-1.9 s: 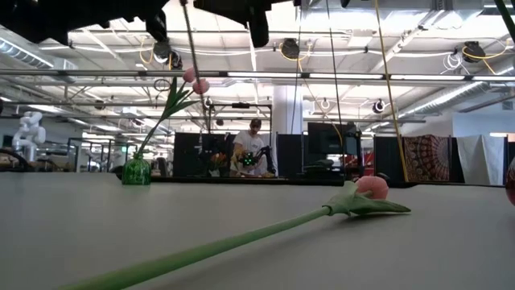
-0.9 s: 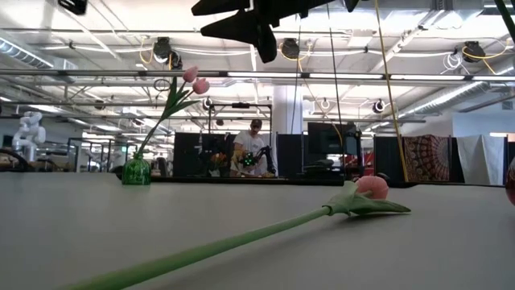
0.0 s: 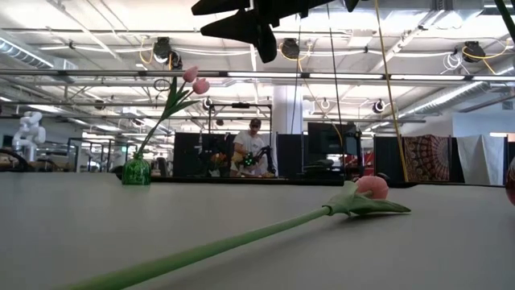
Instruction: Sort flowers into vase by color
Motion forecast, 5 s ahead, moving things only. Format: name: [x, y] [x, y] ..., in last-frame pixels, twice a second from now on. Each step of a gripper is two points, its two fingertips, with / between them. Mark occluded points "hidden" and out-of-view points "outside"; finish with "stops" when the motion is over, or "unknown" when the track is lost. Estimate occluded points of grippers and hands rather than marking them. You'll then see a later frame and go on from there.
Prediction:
robot's left gripper: outside outside outside outside outside outside outside outside [146, 6]/outside [184, 32]/[184, 27] [217, 82]/[218, 77]

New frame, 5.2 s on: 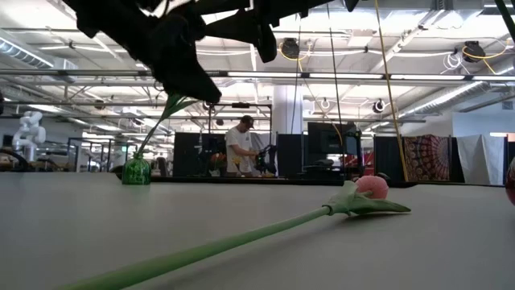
robot's left gripper: [218, 100]/[220, 95] [217, 108]/[218, 103] [216, 106]/[216, 100] [226, 93]/[227, 86] [224, 96]/[227, 86] [227, 94]/[229, 84] [246, 137]/[253, 123] [276, 131]/[286, 109] [269, 142]/[283, 116] [324, 178]/[342, 146] [307, 208]/[330, 183]
robot's right gripper: [195, 15]/[202, 32] [195, 15]/[202, 32] [215, 18]/[222, 34] outside outside outside outside/[394, 5] outside/[394, 5] outside/[394, 6] outside/[394, 6] outside/[394, 12]

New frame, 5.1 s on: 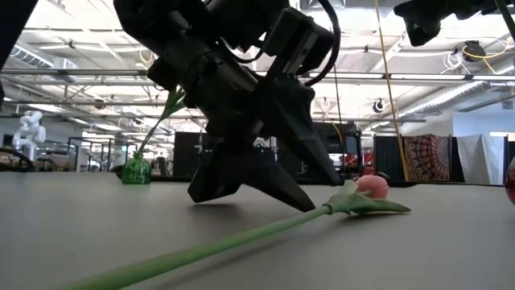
pink tulip with long green stem: [264, 232] [264, 232] [264, 232] [295, 233] [304, 235] [292, 232] stops
robot's left gripper: [310, 206]/[332, 180] [312, 203]/[337, 174] [313, 205]/[340, 173] [322, 219]/[350, 188] [348, 195]/[376, 161] [328, 213]/[357, 182] [316, 223]/[345, 197] [330, 212]/[359, 182] [328, 212]/[358, 179] [329, 214]/[358, 183] [330, 214]/[358, 184]

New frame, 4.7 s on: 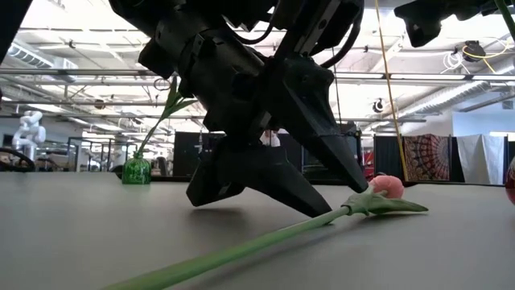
robot's left gripper: [329, 214]/[358, 184] [330, 213]/[357, 185] [341, 199]/[343, 197] [347, 185]/[348, 184] [289, 167]/[294, 148] [267, 105]/[269, 88] [209, 12]/outside [153, 10]/outside [178, 19]/[168, 5] [201, 18]/[194, 5] [211, 37]/[205, 25]
robot's right gripper: outside/[395, 14] outside/[395, 14] outside/[395, 14] outside/[395, 14] outside/[395, 14] outside/[395, 13] outside/[394, 12] [407, 1]/[393, 17] [404, 52]/[391, 56] [399, 114]/[382, 108] [390, 153]/[371, 144]

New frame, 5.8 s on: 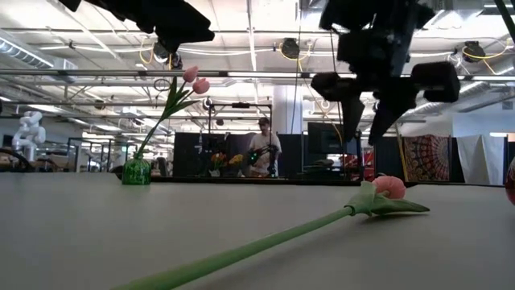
pink tulip with long green stem: [295, 232] [295, 232] [295, 232] [295, 232] [295, 232] [272, 227] [249, 223] [237, 220] [225, 219] [231, 201] [248, 172]
robot's right gripper: [368, 144]/[347, 141] [366, 141]/[346, 141] [371, 161]/[346, 159] [400, 176]/[371, 177] [393, 173]/[362, 173] [395, 191]/[365, 191] [396, 196]/[366, 195] [388, 195]/[370, 194] [365, 196]/[364, 195] [348, 192]/[347, 192] [333, 167]/[332, 167]

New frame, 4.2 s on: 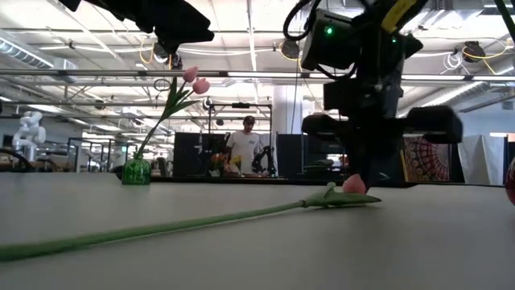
pink tulip with long green stem: [220, 218] [237, 189] [251, 166] [252, 164] [252, 162] [251, 161] [247, 159] [242, 157] [231, 150] [228, 149] [226, 151]
robot's left gripper: [213, 36]/[208, 25] [212, 36]/[208, 25] [212, 37]/[208, 25] [195, 80]/[194, 72] [207, 110]/[208, 102] [241, 124]/[247, 118] [261, 141]/[269, 137] [264, 138]/[272, 134] [262, 141]/[270, 137] [258, 147]/[264, 144] [261, 146]/[261, 145]
robot's right gripper: [357, 194]/[357, 194] [345, 188]/[344, 188] [331, 154]/[331, 154] [336, 151]/[335, 151] [335, 151]/[334, 150] [332, 149]/[332, 149] [330, 149]/[330, 149] [323, 146]/[323, 146] [315, 142]/[315, 142] stops

